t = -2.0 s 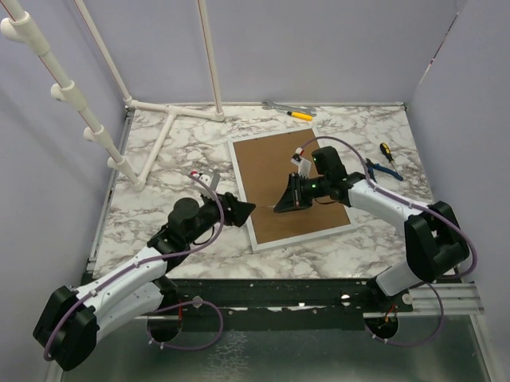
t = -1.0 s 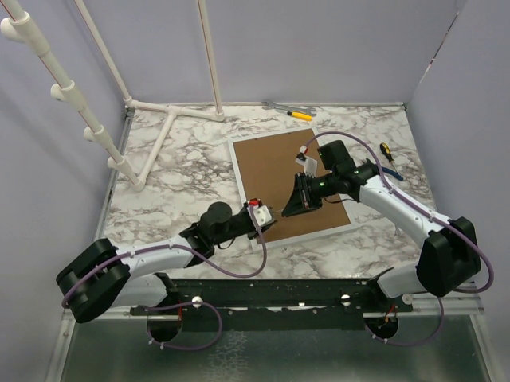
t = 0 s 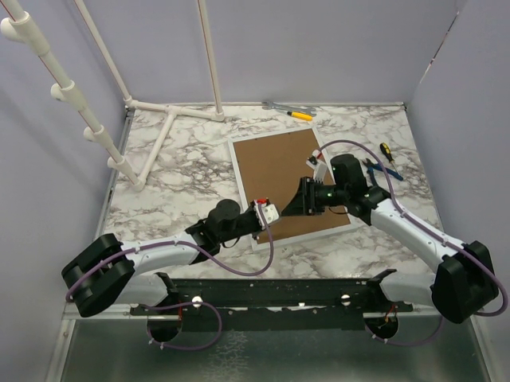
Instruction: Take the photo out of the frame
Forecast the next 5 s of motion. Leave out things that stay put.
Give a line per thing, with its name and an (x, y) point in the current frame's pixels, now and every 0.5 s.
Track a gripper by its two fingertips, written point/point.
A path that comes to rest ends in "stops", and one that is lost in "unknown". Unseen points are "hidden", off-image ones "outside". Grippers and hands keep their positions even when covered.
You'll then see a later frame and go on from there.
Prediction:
thin clear-handled screwdriver: (284, 213) (285, 212) (286, 211) (283, 212) (279, 215) (275, 218) stops
robot's left gripper: (280, 217)/(280, 217) (278, 218)/(278, 218) (274, 212)/(280, 226) (246, 205)/(270, 214) (238, 221)/(251, 219) (241, 223)/(248, 220) (244, 224)/(250, 222) (246, 224)/(249, 223) stops
robot's right gripper: (282, 213)/(289, 213) (282, 210)/(287, 210) (285, 211)/(286, 211) (284, 214)/(286, 214) (276, 213)/(276, 213) stops

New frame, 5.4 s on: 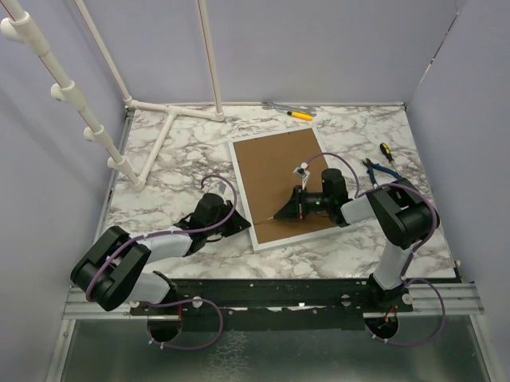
thin clear-handled screwdriver: (274, 217) (270, 212) (265, 211) (260, 211) (261, 212) (270, 216) (274, 217) (275, 209) (286, 191) (298, 166) (295, 151)
robot's left gripper: (249, 225)/(250, 224) (249, 223)/(249, 223) (250, 223)/(250, 222) (250, 222)/(250, 222) (248, 224)/(248, 224) (235, 218)/(244, 215) (238, 202)/(254, 195) (241, 196)/(247, 194) (239, 192)/(243, 191) (245, 187)/(249, 187) (245, 188)/(259, 188)
robot's right gripper: (274, 216)/(275, 216) (269, 211)/(269, 210) (257, 205)/(258, 205) (253, 208)/(254, 207) (257, 211)/(259, 210) (270, 214)/(271, 213) (272, 214)/(273, 213) (271, 209)/(272, 208) (289, 186)/(291, 186) (299, 161)/(300, 161) (294, 146)/(295, 146)

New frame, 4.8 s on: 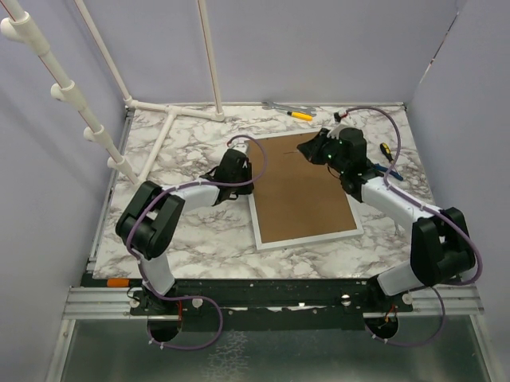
thin clear-handled screwdriver: (301, 150) (286, 151) (277, 153) (274, 154) (272, 154) stops
robot's left gripper: (248, 187)/(253, 187) (240, 177)/(254, 176) (233, 166)/(241, 162) (238, 161)/(243, 158) stops
robot's right gripper: (300, 146)/(301, 146) (286, 149)/(287, 149) (273, 151)/(274, 151) (273, 152)/(274, 153) (271, 151)/(272, 151) stops

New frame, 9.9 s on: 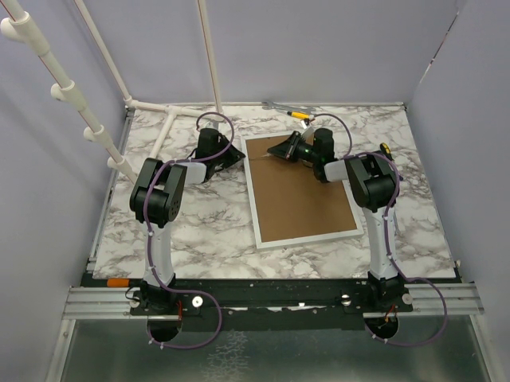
thin clear-handled screwdriver: (270, 154) (269, 153) (268, 151) (264, 150) (259, 148) (254, 148) (249, 148) (247, 150) (244, 152) stops
robot's right gripper: (267, 152)/(268, 152) (267, 151)/(267, 151) (264, 148)/(265, 149) (260, 146)/(261, 146) (254, 144)/(255, 144) (249, 144)/(250, 143) (243, 145)/(244, 145) (239, 147)/(241, 146) (237, 148)/(238, 147) stops

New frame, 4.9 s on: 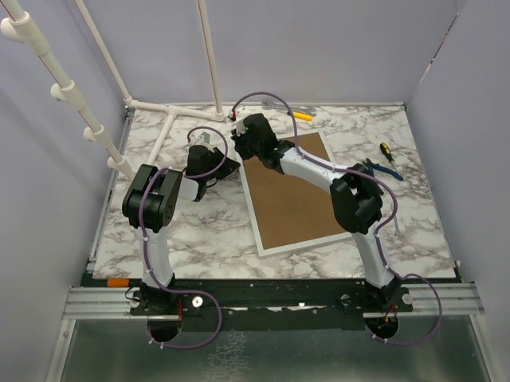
thin clear-handled screwdriver: (241, 154) (253, 154) (266, 156) (282, 163) (288, 171) (292, 180) (296, 187) (294, 192) (297, 209) (299, 219) (299, 219)
robot's left gripper: (239, 165)/(240, 164) (239, 165)/(239, 164) (242, 168)/(242, 167) (237, 170)/(245, 166) (249, 167)/(267, 171) (266, 187)/(282, 201) (278, 193)/(285, 202) (288, 200)/(288, 200) (285, 218)/(285, 218) (285, 223)/(285, 223) (285, 223)/(285, 223)
robot's right gripper: (234, 150)/(236, 149) (237, 150)/(239, 149) (263, 148)/(264, 149) (278, 157)/(279, 158) (286, 164)/(287, 164) (292, 172)/(293, 172) (292, 178)/(293, 178) (292, 183)/(294, 183) (296, 206)/(304, 206) (298, 221)/(302, 222) (297, 219)/(299, 220)

